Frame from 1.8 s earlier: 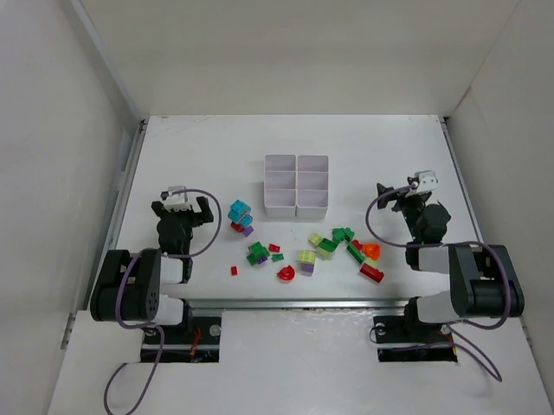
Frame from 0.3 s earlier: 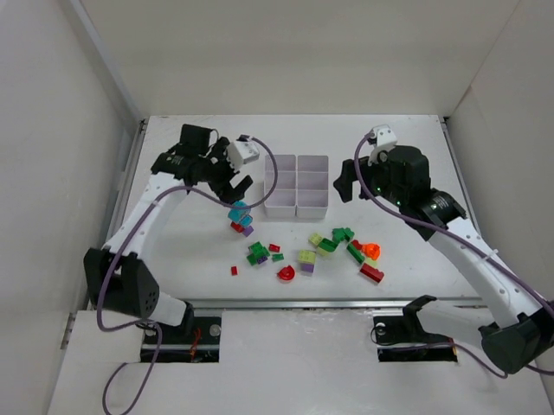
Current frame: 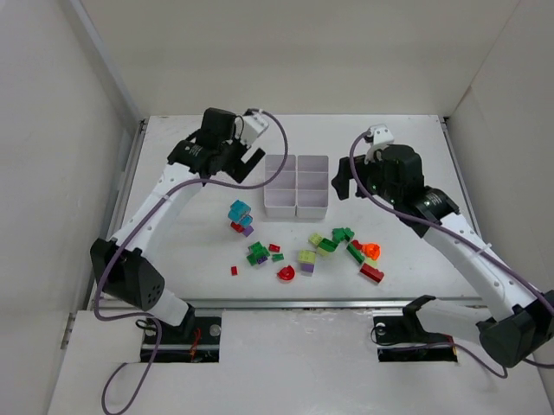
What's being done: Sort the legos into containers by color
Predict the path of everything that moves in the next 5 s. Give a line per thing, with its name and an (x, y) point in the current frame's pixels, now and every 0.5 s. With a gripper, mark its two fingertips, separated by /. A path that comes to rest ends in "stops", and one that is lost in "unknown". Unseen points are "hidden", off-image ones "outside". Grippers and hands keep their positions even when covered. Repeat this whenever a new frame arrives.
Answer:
dark green brick: (328, 246) (328, 246) (328, 246) (328, 246) (327, 245) (325, 245) (324, 241) (326, 209) hidden hidden hidden
long lime brick: (324, 251) (324, 251) (324, 251) (324, 251) (322, 249) (318, 247) (317, 242) (320, 209) hidden hidden hidden
robot's left gripper: (218, 145)/(243, 169) (236, 170)/(260, 192) (241, 180)/(266, 199) (252, 183)/(272, 201) (251, 183)/(272, 201) (251, 183)/(272, 202) (253, 185)/(272, 201) (262, 179)/(281, 207) (296, 161)/(307, 199) (307, 166)/(315, 196) (309, 175)/(312, 187)
robot's right gripper: (333, 180)/(361, 172) (366, 214)/(383, 215) (344, 244)/(358, 241) (324, 237)/(339, 230) (322, 244)/(332, 239) (321, 241)/(321, 241) (319, 240)/(319, 240) (323, 212)/(323, 212) (321, 178)/(321, 178) (315, 177)/(315, 177) (313, 178)/(313, 178)

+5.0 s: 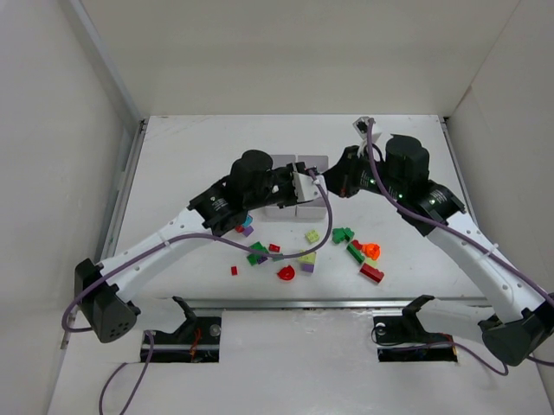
robot's left gripper: (309, 176)/(312, 186) (307, 177)/(310, 188) (303, 180)/(306, 191) (297, 178)/(301, 189) (278, 178)/(283, 187) (263, 168)/(269, 176) (260, 169)/(266, 177) (259, 168)/(266, 175) (264, 170)/(270, 178) (283, 186)/(289, 191) (279, 186)/(286, 191)
robot's right gripper: (313, 179)/(313, 179) (303, 183)/(322, 177) (301, 186)/(309, 182) (305, 185)/(311, 183) (311, 179)/(319, 179) (311, 186)/(318, 178) (309, 196)/(312, 187) (308, 205)/(313, 188) (310, 188)/(320, 169) (333, 179)/(351, 167) (336, 171)/(355, 159)

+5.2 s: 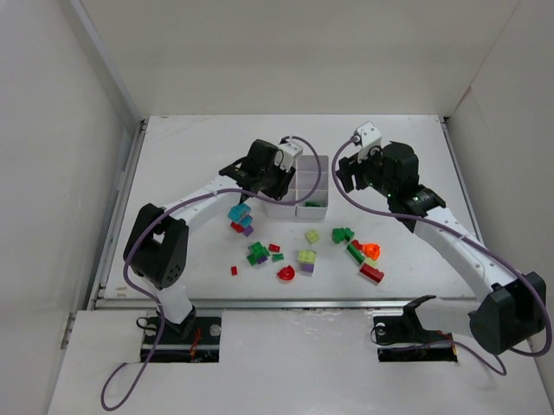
square lime brick: (306, 257) (306, 257) (306, 257) (306, 257) (306, 257) (306, 257) hidden hidden (296, 204) hidden (322, 175)
purple brick: (307, 267) (307, 267) (307, 267) (307, 267) (307, 267) (307, 267) (305, 262) (297, 235) (288, 206) hidden hidden
robot's left gripper: (279, 187)/(286, 192) (274, 198)/(283, 205) (272, 195)/(284, 204) (253, 179)/(269, 200) (243, 196)/(259, 218) (239, 195)/(257, 216) (238, 194)/(257, 215) (251, 194)/(270, 224) (281, 181)/(292, 210) (283, 191)/(287, 202) (276, 172)/(280, 180)
robot's right gripper: (336, 171)/(355, 159) (337, 169)/(356, 157) (339, 168)/(359, 155) (325, 206)/(347, 189) (302, 256)/(313, 235) (304, 264)/(312, 247) (301, 260)/(305, 252) (303, 212)/(310, 207) (288, 196)/(295, 193) (291, 188)/(297, 186) (315, 171)/(322, 170)

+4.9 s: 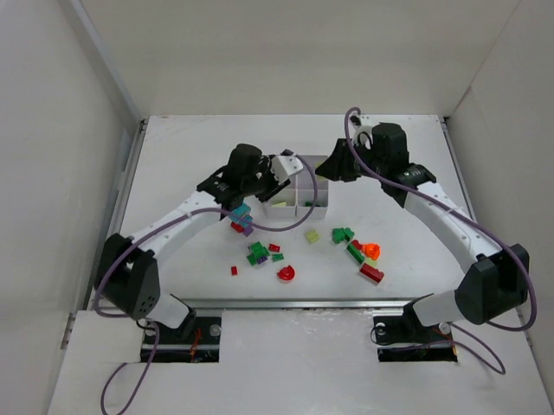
square lime brick: (321, 174) (324, 178) (322, 177) (314, 176) (309, 177) (308, 179) (309, 182) (310, 185) (312, 185) (313, 185) (291, 186)
robot's left gripper: (275, 178)/(280, 186) (279, 168)/(282, 177) (277, 163)/(284, 185) (271, 159)/(281, 180) (268, 158)/(276, 175) (269, 155)/(277, 172) (275, 151)/(283, 173) (266, 175)/(268, 199) (270, 171)/(272, 189) (273, 171)/(276, 188) (228, 149)/(244, 162)
robot's right gripper: (316, 170)/(323, 170) (316, 173)/(323, 172) (316, 170)/(323, 169) (307, 175)/(314, 174) (304, 177)/(311, 175) (304, 178)/(311, 176) (304, 178)/(311, 176) (306, 185)/(313, 183) (310, 186)/(317, 184) (311, 185)/(317, 183) (290, 186)/(296, 182)

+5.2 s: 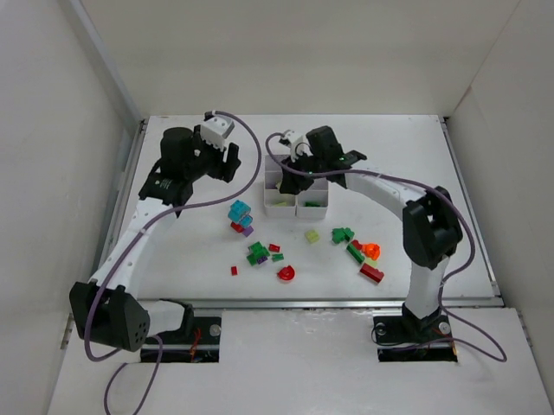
square lime brick: (281, 187) (276, 199) hidden hidden hidden (288, 202) hidden hidden (288, 202) stops
robot's left gripper: (221, 150)/(239, 161) (215, 159)/(235, 169) (215, 162)/(235, 170) (214, 164)/(237, 173) (210, 173)/(235, 180) stops
robot's right gripper: (280, 191)/(285, 186) (281, 201)/(285, 193) (279, 204)/(285, 191) (280, 198)/(296, 175) (298, 228)/(319, 212) (302, 241)/(317, 229) (307, 240)/(315, 235) (301, 232)/(309, 226) (272, 191)/(279, 185) (272, 193)/(281, 185) (271, 194)/(284, 182)

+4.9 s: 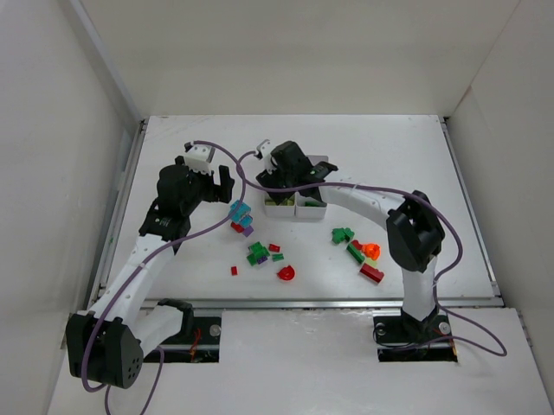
green and purple brick cluster: (258, 253) (258, 253) (258, 253) (258, 253) (258, 253) hidden hidden (273, 231) (289, 190) (288, 188) (286, 186)
robot's left gripper: (206, 173)/(232, 179) (206, 173)/(232, 179) (206, 173)/(232, 179) (215, 175)/(239, 189) (260, 217)/(251, 249) (269, 242)/(251, 262) (261, 249)/(255, 256) (274, 219)/(271, 229) (281, 181)/(285, 191) stops
robot's right gripper: (271, 195)/(284, 183) (273, 195)/(285, 183) (274, 196)/(285, 186) (281, 191)/(306, 175) (308, 206)/(337, 196) (316, 210)/(345, 202) (317, 210)/(345, 203) (317, 210)/(346, 202) (301, 202)/(322, 189) (291, 202)/(301, 195) (295, 194)/(297, 192)

